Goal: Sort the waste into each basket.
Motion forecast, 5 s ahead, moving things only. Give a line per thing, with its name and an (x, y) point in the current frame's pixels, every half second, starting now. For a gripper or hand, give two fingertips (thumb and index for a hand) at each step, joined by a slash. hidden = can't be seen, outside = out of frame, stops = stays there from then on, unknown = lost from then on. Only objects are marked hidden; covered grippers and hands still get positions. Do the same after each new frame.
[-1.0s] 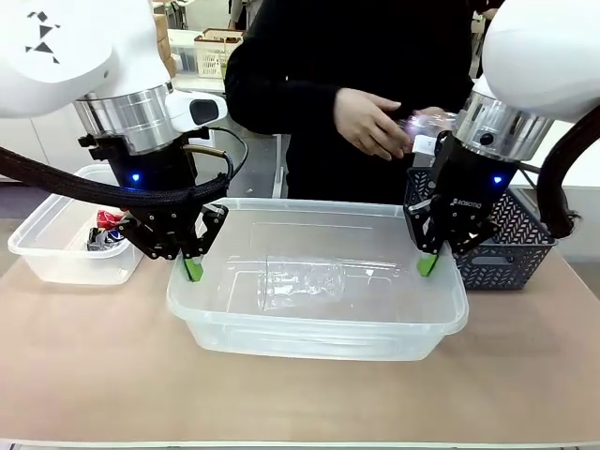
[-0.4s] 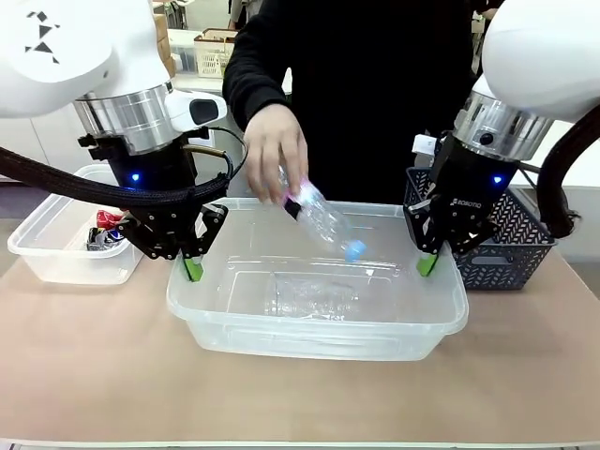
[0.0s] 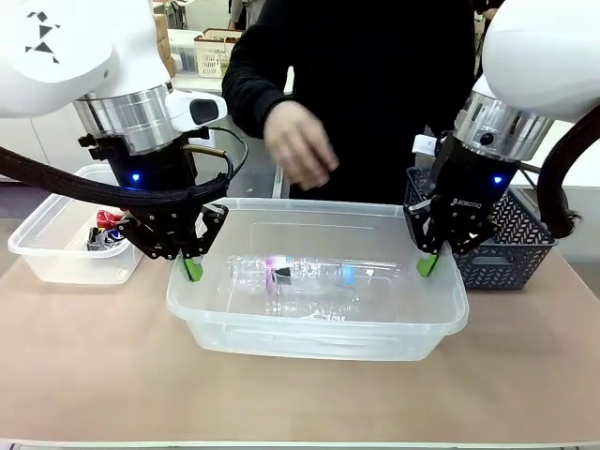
large clear plastic bin: (317, 278) (317, 278) (317, 278) (317, 278) (317, 275) (315, 253) (311, 229) (313, 230) stops
clear plastic cup: (312, 298) (314, 302) (312, 301) (300, 301) (292, 299) (289, 280) (288, 256) (290, 256) stops
small plastic bottle with blue cap: (291, 274) (290, 274) (292, 277) (277, 273) (270, 268) (272, 249) (273, 226) (275, 226) (276, 226) (278, 228) (281, 230)
large clear plastic bottle: hidden (367, 144) (327, 223) (338, 248) (344, 259) (338, 238) (331, 214) (333, 215) (334, 215) stops
hand on the left: (330, 157)/(336, 167) (348, 112)/(331, 156) (318, 154)/(271, 174) (291, 153)/(277, 177) (258, 154)/(280, 184) (234, 157)/(275, 190) (240, 157)/(267, 197) (240, 158)/(262, 205) (240, 158)/(261, 206) (243, 163)/(261, 208) (247, 170)/(262, 209)
hand on the right: outside (403, 120)/(385, 164) (428, 132)/(412, 170) (397, 132)/(385, 161) (393, 145)/(368, 172) (403, 162)/(362, 199) (382, 164)/(356, 207) (378, 169)/(359, 211) (378, 170)/(360, 212) (381, 173)/(361, 213) (384, 179)/(362, 214)
robot's left gripper: (196, 276)/(192, 277) (196, 276)/(192, 277) (196, 276)/(192, 277) (196, 277)/(192, 277) (196, 277)/(192, 277) (203, 247)/(200, 247) (219, 221)/(216, 221) (221, 223)/(218, 224) (221, 223)/(218, 223) (238, 219)/(200, 221) (239, 193)/(189, 196)
robot's right gripper: (425, 273)/(423, 272) (425, 273)/(423, 272) (425, 273)/(423, 272) (425, 273)/(423, 273) (425, 273)/(423, 273) (412, 245)/(410, 245) (395, 225)/(394, 225) (398, 227)/(397, 227) (398, 227)/(396, 226) (410, 222)/(389, 218) (430, 177)/(402, 167)

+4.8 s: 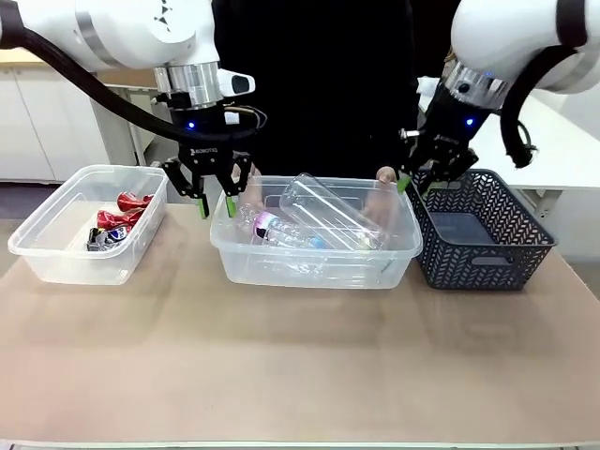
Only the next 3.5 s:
large clear plastic bin: (316, 232) (316, 231) (317, 230) (316, 228) (313, 218) (294, 200) (242, 214) (212, 223)
clear plastic cup: (293, 259) (293, 258) (293, 257) (293, 254) (288, 241) (267, 210) (230, 211) (208, 212)
small plastic bottle with blue cap: (280, 231) (281, 230) (282, 228) (282, 226) (280, 214) (272, 193) (244, 207) (228, 215)
large clear plastic bottle: (337, 218) (337, 218) (337, 217) (337, 215) (334, 206) (316, 196) (257, 213) (221, 223)
hand on the left: (247, 170)/(262, 210) (247, 171)/(262, 209) (248, 173)/(263, 207) (248, 172)/(263, 204) (247, 161)/(261, 196) (239, 143)/(246, 183) (230, 159)/(227, 179) (224, 169)/(217, 176)
hand on the right: (384, 179)/(362, 215) (384, 179)/(362, 213) (384, 179)/(361, 211) (384, 178)/(361, 208) (384, 172)/(361, 203) (376, 162)/(356, 201) (311, 184)/(300, 215) (272, 198)/(266, 223)
robot's left gripper: (234, 213)/(206, 215) (229, 174)/(179, 178) (221, 185)/(167, 188) (223, 181)/(169, 184) (223, 181)/(169, 184) (180, 150)/(136, 182) (74, 92)/(88, 164) (83, 91)/(95, 163)
robot's right gripper: (430, 194)/(393, 183) (447, 165)/(408, 150) (463, 177)/(418, 161) (462, 175)/(418, 158) (478, 170)/(434, 151) outside outside outside

